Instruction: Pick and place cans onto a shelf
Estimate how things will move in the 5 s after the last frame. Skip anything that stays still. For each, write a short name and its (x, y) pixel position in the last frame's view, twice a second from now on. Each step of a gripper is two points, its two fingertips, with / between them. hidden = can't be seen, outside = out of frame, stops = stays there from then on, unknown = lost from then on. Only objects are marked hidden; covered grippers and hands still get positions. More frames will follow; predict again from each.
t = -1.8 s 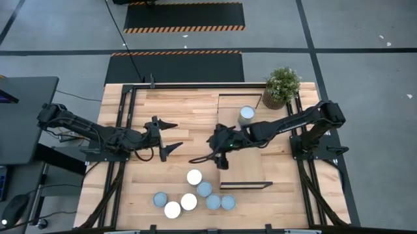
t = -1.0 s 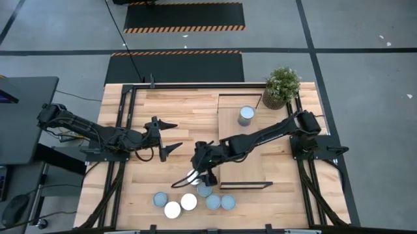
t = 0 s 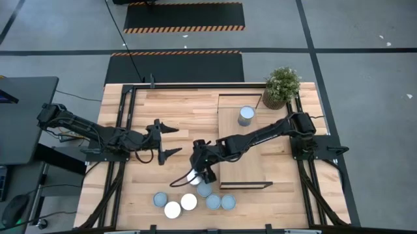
silver-topped tin can: (194, 177) (195, 174) (193, 180) (191, 182) (191, 182) (191, 181) (191, 181) (191, 181) (196, 176) (199, 172) (200, 170)
robot's left gripper: (179, 130)/(182, 148) (179, 130)/(182, 148) (179, 130)/(182, 148) (179, 130)/(182, 148) (179, 132)/(182, 150) (176, 158)/(173, 175) (180, 166)/(179, 183) (186, 172)/(184, 189) (189, 161)/(191, 178) (191, 162)/(192, 179) (191, 157)/(194, 174)
robot's right gripper: (195, 175)/(191, 159) (194, 166)/(191, 150) (197, 169)/(193, 153) (196, 176)/(191, 160) (194, 178)/(188, 162) (202, 163)/(199, 146) (206, 158)/(205, 142) (206, 156)/(205, 139) (205, 158)/(204, 142) (210, 163)/(207, 148) (209, 169)/(206, 154)

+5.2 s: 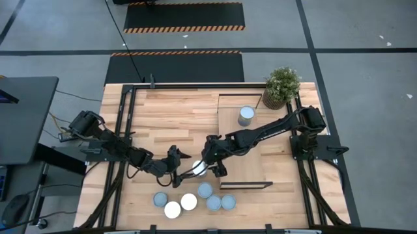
silver-topped tin can: (199, 170) (197, 166) (198, 168) (198, 164) (197, 155) (197, 156) (197, 157) (197, 158) (202, 154) (214, 131) (220, 126)
robot's left gripper: (191, 157)/(194, 174) (192, 161)/(193, 178) (192, 158)/(194, 174) (192, 153)/(195, 169) (192, 148)/(196, 164) (192, 152)/(194, 169) stops
robot's right gripper: (208, 168)/(204, 153) (209, 158)/(207, 142) (208, 167)/(204, 152) (206, 165)/(203, 150) (209, 154)/(207, 139) (206, 162)/(205, 147) (202, 166)/(200, 150) (198, 164)/(196, 150) (203, 159)/(201, 144) (213, 138)/(213, 123) (224, 126)/(226, 113)

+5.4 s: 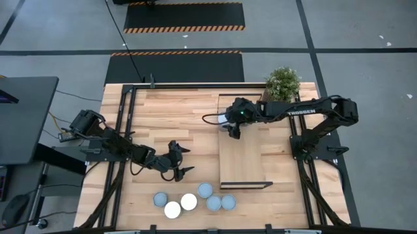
robot's left gripper: (190, 151)/(194, 167) (190, 151)/(194, 167) (189, 135)/(197, 149) (192, 137)/(199, 151) (192, 137)/(199, 151) (193, 138)/(200, 153) (207, 126)/(214, 143) (208, 121)/(215, 137) (206, 117)/(213, 132) (207, 120)/(213, 135) (207, 120)/(213, 136)
robot's right gripper: (223, 127)/(226, 114) (225, 125)/(228, 110) (227, 119)/(231, 104) (227, 117)/(233, 103) (228, 117)/(234, 102) (243, 123)/(248, 107) (254, 127)/(261, 112) (255, 129)/(264, 116) (263, 119)/(275, 108) (257, 112)/(267, 100) (258, 113)/(268, 101)

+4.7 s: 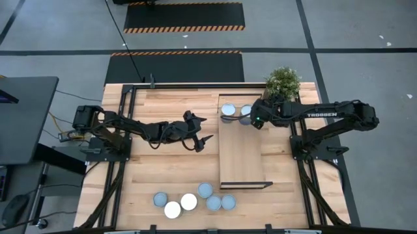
robot's left gripper: (207, 120)/(213, 135) (207, 120)/(213, 136) (206, 120)/(212, 136) (206, 120)/(212, 136) (206, 120)/(212, 136) (202, 110)/(212, 124) (207, 105)/(217, 117) (211, 103)/(221, 114) (215, 109)/(223, 122) (218, 121)/(222, 137) (205, 143)/(206, 160)
robot's right gripper: (256, 112)/(266, 100) (254, 112)/(264, 99) (254, 120)/(263, 107) (250, 119)/(258, 106) (250, 119)/(259, 106) (245, 123)/(254, 110) (236, 129)/(245, 115) (238, 130)/(246, 116) (237, 133)/(245, 119) (230, 141)/(235, 125) (235, 138)/(240, 122)

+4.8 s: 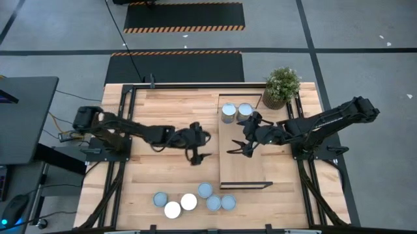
silver-topped tin can: (172, 209) (172, 209) (172, 209) (172, 209) (172, 209) (172, 209) (173, 208) (176, 205) (179, 201) (177, 194) (189, 170)
robot's left gripper: (210, 137)/(211, 154) (200, 150)/(203, 166) (182, 179)/(187, 195) (161, 214)/(172, 227) (151, 224)/outside (152, 220)/(164, 231) (164, 208)/(175, 220) (170, 201)/(180, 214) (175, 196)/(183, 207) (171, 188)/(179, 199) (182, 163)/(189, 175)
robot's right gripper: (232, 140)/(237, 124) (237, 139)/(241, 122) (236, 132)/(240, 115) (237, 132)/(240, 115) (235, 132)/(237, 115) (234, 132)/(237, 115) (234, 132)/(237, 115) (234, 133)/(236, 116) (234, 133)/(237, 116) (234, 133)/(237, 116) (236, 129)/(240, 112)

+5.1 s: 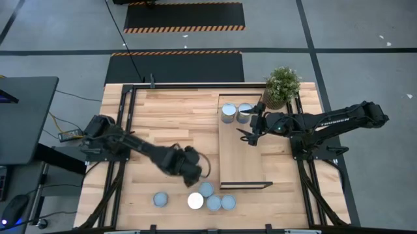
silver-topped tin can: (192, 165) (218, 142) (225, 138) (227, 141) (228, 142) (229, 145) (231, 140) (232, 135) stops
robot's left gripper: (186, 159)/(193, 171) (213, 137)/(219, 148) (221, 134)/(225, 146) (222, 138)/(225, 150) (225, 136)/(226, 149) (227, 138)/(227, 152) (228, 132)/(228, 149) (225, 123)/(225, 139) (224, 127)/(224, 142) (221, 119)/(225, 132) (220, 116)/(223, 130)
robot's right gripper: (236, 128)/(241, 112) (242, 125)/(248, 110) (246, 123)/(252, 108) (245, 124)/(252, 109) (245, 124)/(252, 109) (245, 124)/(252, 109) (245, 124)/(252, 109) (245, 126)/(251, 111) (246, 135)/(251, 119) (244, 136)/(250, 122) (239, 139)/(245, 125)

